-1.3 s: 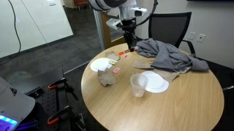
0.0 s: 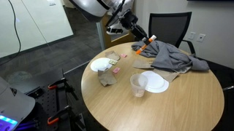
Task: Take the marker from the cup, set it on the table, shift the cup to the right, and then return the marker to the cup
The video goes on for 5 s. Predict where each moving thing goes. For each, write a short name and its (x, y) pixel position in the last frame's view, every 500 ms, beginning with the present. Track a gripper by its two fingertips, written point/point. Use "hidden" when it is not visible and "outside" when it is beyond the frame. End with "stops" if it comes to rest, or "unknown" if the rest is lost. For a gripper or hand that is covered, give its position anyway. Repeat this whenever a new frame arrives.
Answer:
orange and white marker: (146, 45) (144, 49) (142, 53) (141, 57) (142, 63) (142, 68) (140, 74) (139, 78) (137, 84) (136, 90) (136, 90)
gripper: (149, 44)/(149, 43) (144, 44)/(146, 43) (141, 50)/(143, 49) (141, 58)/(144, 57) (142, 63)/(145, 62) (142, 69)/(145, 68) (140, 75)/(143, 74) (139, 78)/(142, 77) (139, 80)/(142, 80) (135, 79)/(146, 76) (134, 71)/(149, 67)

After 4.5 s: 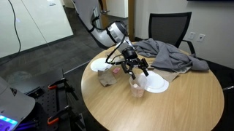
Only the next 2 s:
gripper: (135, 79)/(146, 76) (134, 71)/(149, 67) (131, 56)/(148, 53) (126, 40)/(145, 39) (125, 33)/(145, 32)

